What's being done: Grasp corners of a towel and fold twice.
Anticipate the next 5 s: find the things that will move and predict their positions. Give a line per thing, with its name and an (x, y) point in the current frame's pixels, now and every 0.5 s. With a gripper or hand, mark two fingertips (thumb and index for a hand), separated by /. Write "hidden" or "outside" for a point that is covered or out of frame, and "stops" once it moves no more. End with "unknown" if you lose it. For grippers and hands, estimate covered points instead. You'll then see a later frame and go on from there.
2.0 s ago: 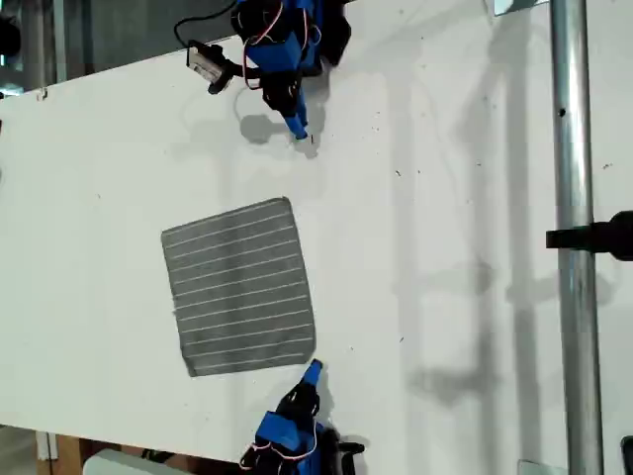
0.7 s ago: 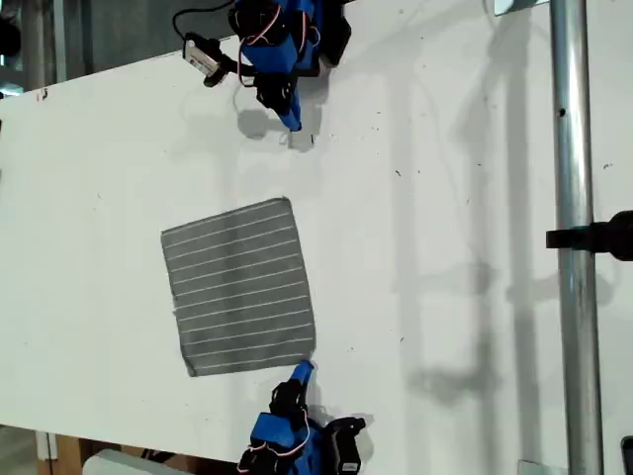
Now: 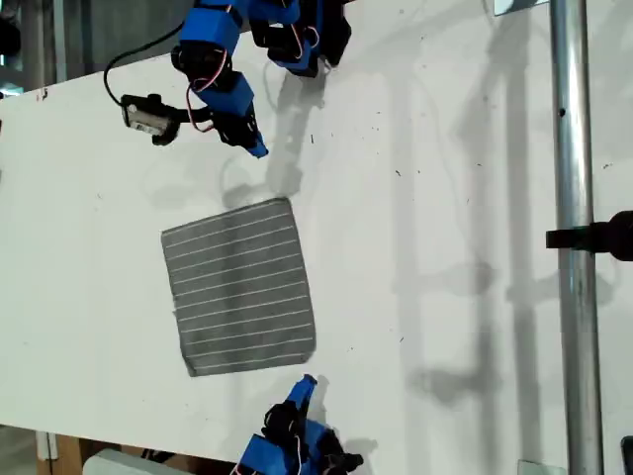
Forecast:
grey striped towel: (238, 288) (238, 288) (238, 288) (238, 288) (238, 288) (238, 286) (238, 286) (238, 286) (239, 286) (241, 286) (267, 283)
robot's left gripper: (310, 375)/(310, 375) (284, 393)/(284, 393) (278, 387)/(278, 392) (284, 386)/(284, 393) (286, 386)/(286, 393) (284, 384)/(283, 389) (268, 348)/(264, 365) (282, 345)/(275, 367) (300, 338)/(297, 347) (299, 338)/(299, 338) (310, 347)/(310, 347)
robot's right gripper: (259, 146)/(259, 146) (222, 174)/(222, 174) (224, 179)/(234, 202) (247, 196)/(264, 217) (265, 196)/(277, 208) (266, 202)/(266, 202) (267, 203)/(267, 203) (268, 204)/(268, 204) (267, 203)/(267, 204) (263, 204)/(263, 204) (287, 194)/(287, 194)

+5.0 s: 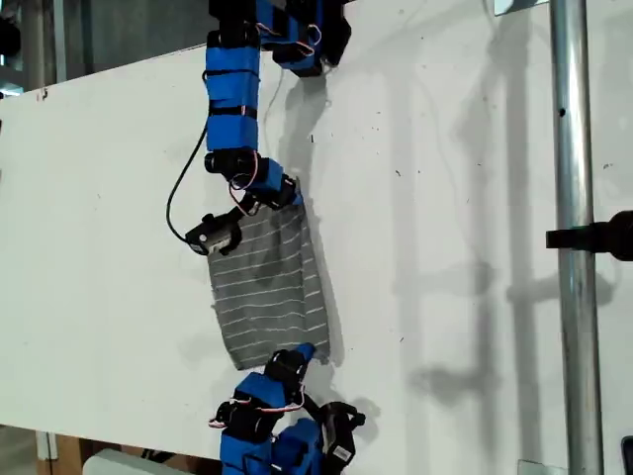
grey striped towel: (267, 283) (254, 287) (245, 290) (237, 292) (236, 293) (236, 293) (236, 293) (236, 293) (236, 293) (236, 294) (238, 304)
human hand: outside outside outside (616, 130)/(612, 111) outside outside outside outside outside (623, 149)/(593, 138) outside
robot's left gripper: (310, 347)/(310, 347) (279, 347)/(279, 347) (221, 350)/(221, 350) (242, 346)/(242, 347) (249, 354)/(249, 364) (243, 369)/(244, 377) (299, 352)/(299, 352) (309, 352)/(309, 352) stops
robot's right gripper: (287, 194)/(287, 194) (239, 210)/(239, 211) (179, 222)/(179, 223) (212, 223)/(212, 224) (225, 214)/(231, 224) (211, 170)/(217, 197) (232, 124)/(225, 150) (243, 112)/(241, 117) (226, 182)/(227, 203) (224, 215)/(223, 236) (233, 230)/(233, 237)

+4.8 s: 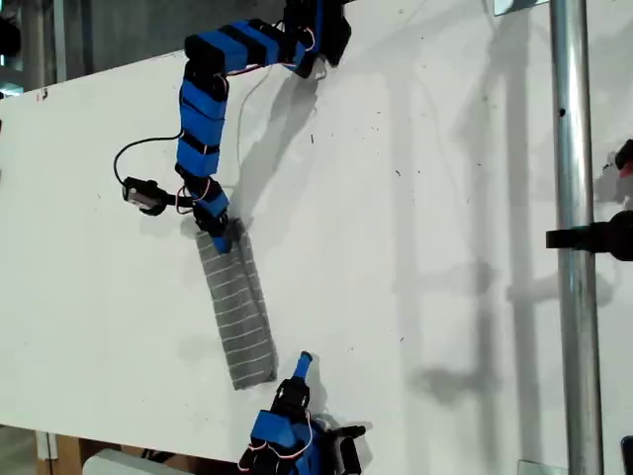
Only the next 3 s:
grey striped towel: (236, 305) (243, 297) (263, 204) (266, 217) (267, 226) stops
robot's right gripper: (226, 228)/(223, 244) (241, 221)/(241, 222) (253, 127)/(253, 128) (238, 190)/(238, 191) (241, 240)/(240, 252) (217, 195)/(217, 196) (278, 123)/(278, 123)

